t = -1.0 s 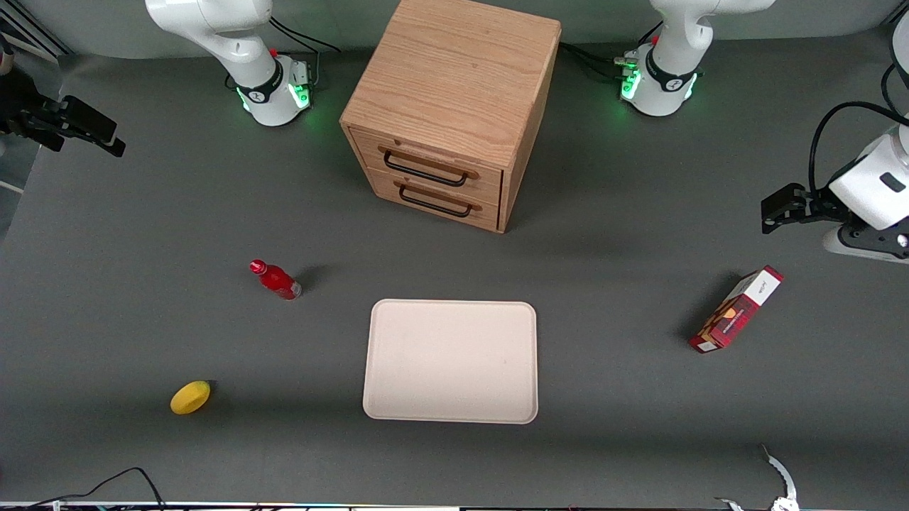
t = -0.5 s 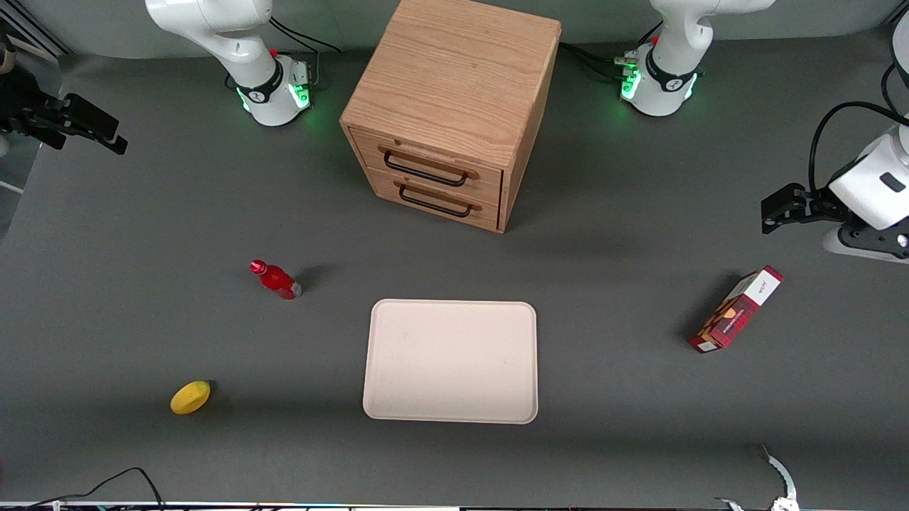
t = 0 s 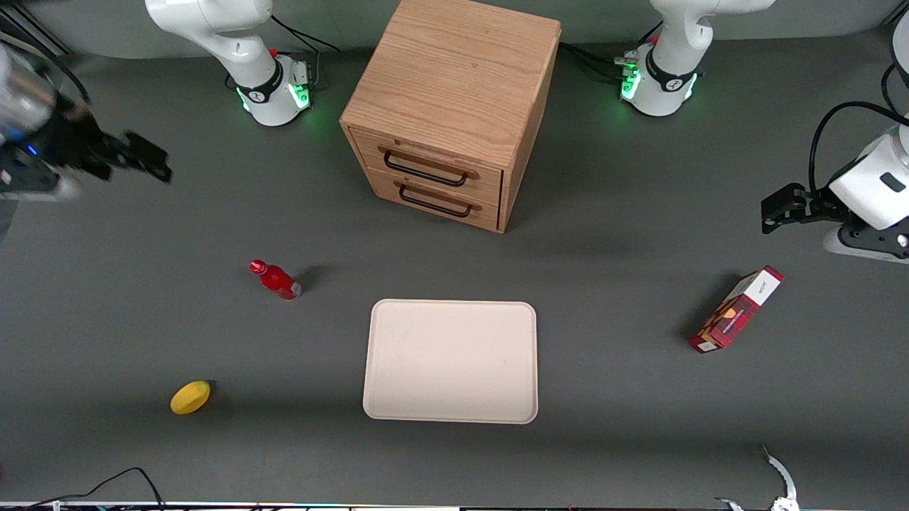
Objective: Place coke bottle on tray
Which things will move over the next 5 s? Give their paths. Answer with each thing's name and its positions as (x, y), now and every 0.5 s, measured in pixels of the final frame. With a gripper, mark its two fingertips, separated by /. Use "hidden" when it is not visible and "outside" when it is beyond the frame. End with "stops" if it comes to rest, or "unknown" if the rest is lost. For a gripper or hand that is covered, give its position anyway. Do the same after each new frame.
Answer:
red coke bottle: (277, 280) (277, 280) (277, 280) (277, 280) (275, 281) (225, 264) (278, 301) (353, 354) (372, 369) stops
gripper: (111, 173)/(166, 175) (205, 266)/(248, 270) (232, 272)/(271, 278) (245, 267)/(277, 273) (256, 270)/(269, 272) (199, 252)/(215, 254) (222, 262)/(240, 265) (333, 344)/(345, 351) (358, 358)/(369, 366) (341, 355)/(371, 376) (231, 267)/(284, 282)

